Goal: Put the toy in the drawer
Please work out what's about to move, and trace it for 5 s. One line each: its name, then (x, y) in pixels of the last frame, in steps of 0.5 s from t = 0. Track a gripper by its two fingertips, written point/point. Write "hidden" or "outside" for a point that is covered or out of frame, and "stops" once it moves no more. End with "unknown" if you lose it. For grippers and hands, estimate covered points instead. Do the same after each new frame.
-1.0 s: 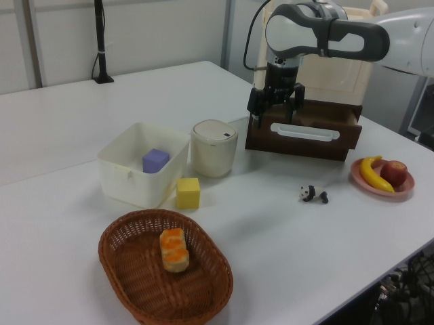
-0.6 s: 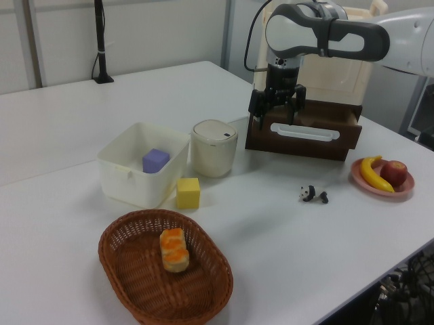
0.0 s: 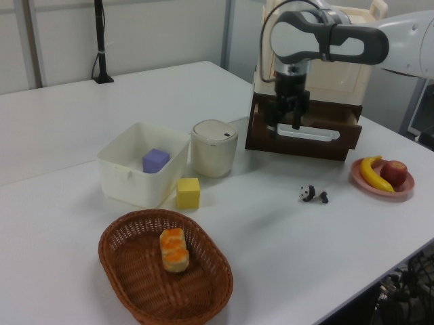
gripper: (295, 129)/(274, 138) (310, 144)/(307, 158) (307, 153)/(308, 172) (314, 147)/(317, 166) (317, 158)/(321, 176) (318, 168)/(323, 186) (317, 180)/(323, 197) (317, 193)/(321, 204) (311, 156)/(313, 162) (304, 133)/(307, 140) (301, 165)/(306, 178)

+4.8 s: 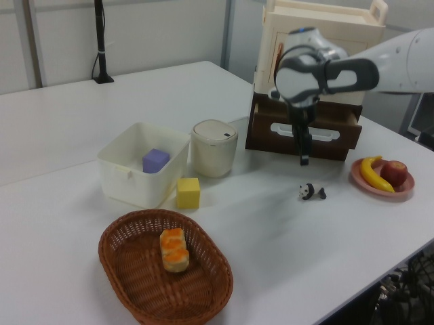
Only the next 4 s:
black and white panda toy: (313, 192) (313, 192) (313, 192) (302, 164) (301, 124) (307, 116) (312, 119) (310, 122) (310, 122)
gripper: (299, 152)/(305, 164) (300, 177)/(307, 189) (306, 189)/(310, 196) (299, 166)/(303, 174) (292, 116)/(295, 124) (304, 107)/(304, 116) (309, 107)/(307, 117) (305, 100)/(298, 115) (308, 101)/(290, 110)

